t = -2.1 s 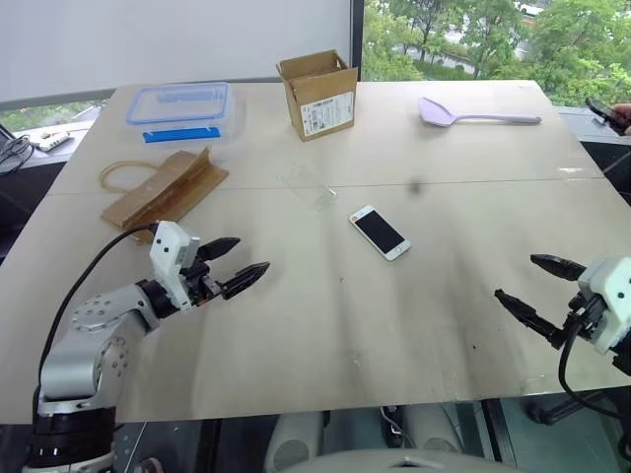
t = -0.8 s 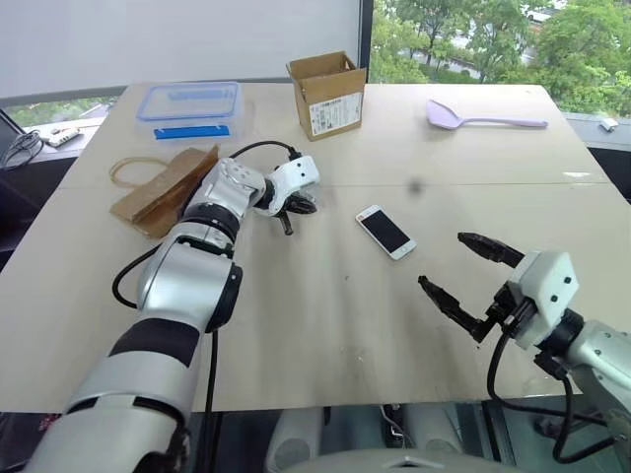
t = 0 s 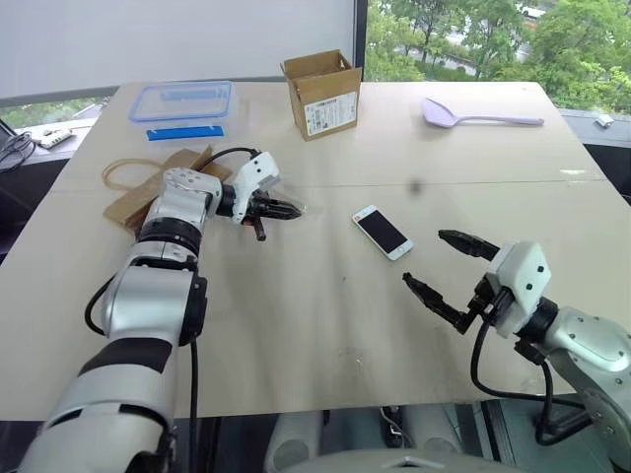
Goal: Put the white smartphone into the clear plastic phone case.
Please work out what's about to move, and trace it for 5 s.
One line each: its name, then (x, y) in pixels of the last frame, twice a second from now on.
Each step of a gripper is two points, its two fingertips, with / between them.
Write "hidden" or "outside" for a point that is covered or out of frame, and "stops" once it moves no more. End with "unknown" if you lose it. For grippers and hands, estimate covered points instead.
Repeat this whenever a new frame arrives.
clear plastic phone case: (281, 193) (292, 187) (310, 190) (309, 190) (307, 188) (302, 184) (293, 185) (297, 209) (334, 244) (339, 260) (344, 258)
left gripper: (300, 210)/(301, 214) (310, 195)/(312, 203) (319, 192)/(325, 207) (320, 197)/(325, 210) (324, 200)/(326, 204) (320, 197)/(322, 201) (314, 202)/(315, 206) (322, 226)/(324, 230) (361, 254)/(366, 263) (358, 244)/(371, 273) (325, 261)/(330, 292)
right gripper: (438, 233)/(403, 275) (436, 234)/(402, 277) (440, 236)/(404, 277) (449, 244)/(412, 285) (455, 240)/(420, 282) (460, 202)/(435, 248) (467, 183)/(447, 230) (453, 192)/(434, 241) (442, 205)/(424, 253) (436, 213)/(418, 263) (436, 225)/(419, 273)

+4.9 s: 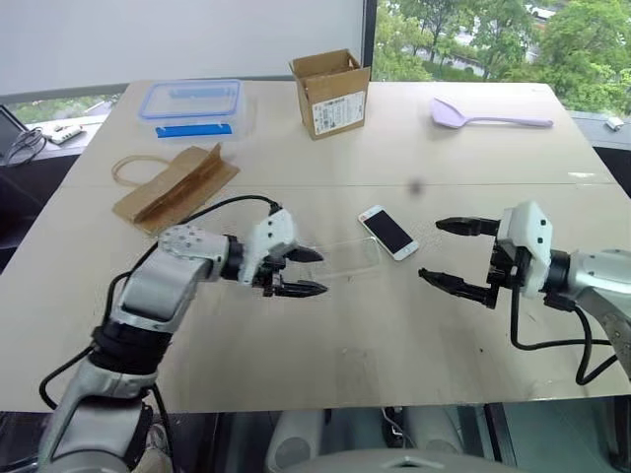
clear plastic phone case: (344, 258) (339, 260) (333, 263) (329, 265) (332, 263) (340, 260) (346, 257) (351, 259) (353, 259) (359, 260) (366, 262)
white smartphone: (387, 233) (384, 233) (380, 233) (378, 233) (388, 235) (399, 235) (392, 239) (377, 242) (359, 250) (365, 257) (376, 260)
left gripper: (323, 258)/(328, 289) (325, 269)/(329, 288) (325, 280)/(327, 284) (323, 282)/(325, 286) (328, 274)/(331, 285) (340, 250)/(347, 281) (320, 239)/(334, 278) (301, 255)/(320, 291) (279, 271)/(302, 305) (298, 267)/(321, 301) (323, 261)/(344, 295)
right gripper: (435, 224)/(418, 272) (424, 224)/(402, 263) (408, 224)/(380, 251) (400, 229)/(376, 251) (408, 230)/(387, 255) (419, 227)/(402, 258) (407, 227)/(399, 262) (388, 227)/(386, 262) (367, 234)/(370, 267) (374, 240)/(377, 274) (385, 245)/(386, 278)

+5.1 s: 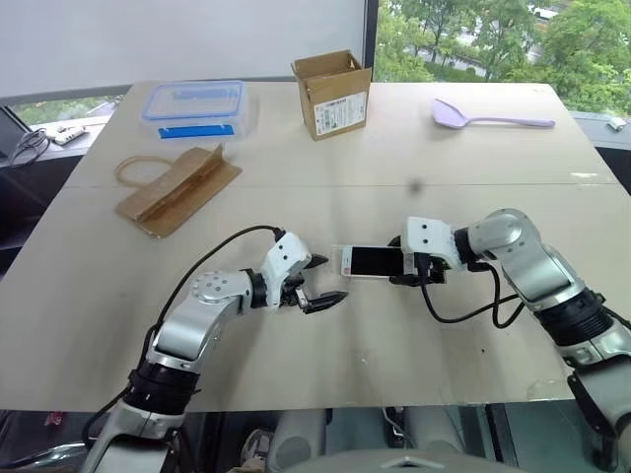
clear plastic phone case: (368, 262) (374, 266) (379, 269) (383, 271) (381, 272) (377, 273) stops
left gripper: (328, 259)/(348, 294) (335, 265)/(355, 299) (340, 269)/(360, 303) (338, 271)/(358, 306) (323, 272)/(335, 294) (326, 274)/(327, 276) (320, 275)/(321, 278) (322, 273)/(323, 276) (330, 278)/(331, 281) (336, 277)/(337, 280) (346, 268)/(347, 271)
right gripper: (387, 245)/(388, 279) (389, 248)/(391, 282) (390, 250)/(393, 284) (398, 248)/(400, 286) (395, 239)/(392, 258) (365, 249)/(364, 253) (359, 257)/(358, 261) (367, 269)/(366, 273) (432, 258)/(431, 261) (385, 276)/(385, 280) (410, 262)/(409, 265)

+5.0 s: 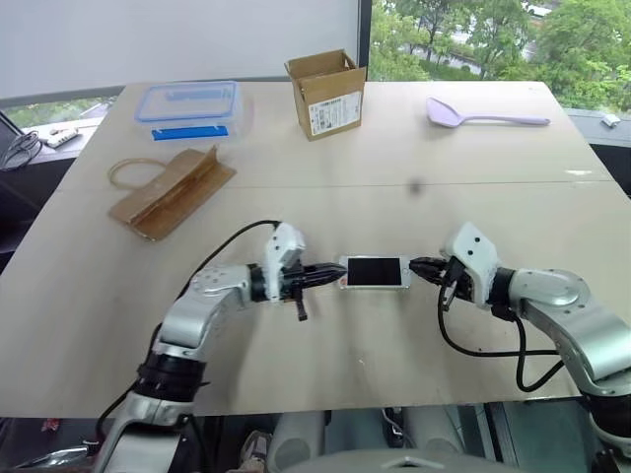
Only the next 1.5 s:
left gripper: (346, 268)/(347, 271) (363, 270)/(364, 273) stops
right gripper: (410, 262)/(409, 265) (401, 263)/(400, 266) (391, 267)/(390, 270) (382, 271)/(381, 275)

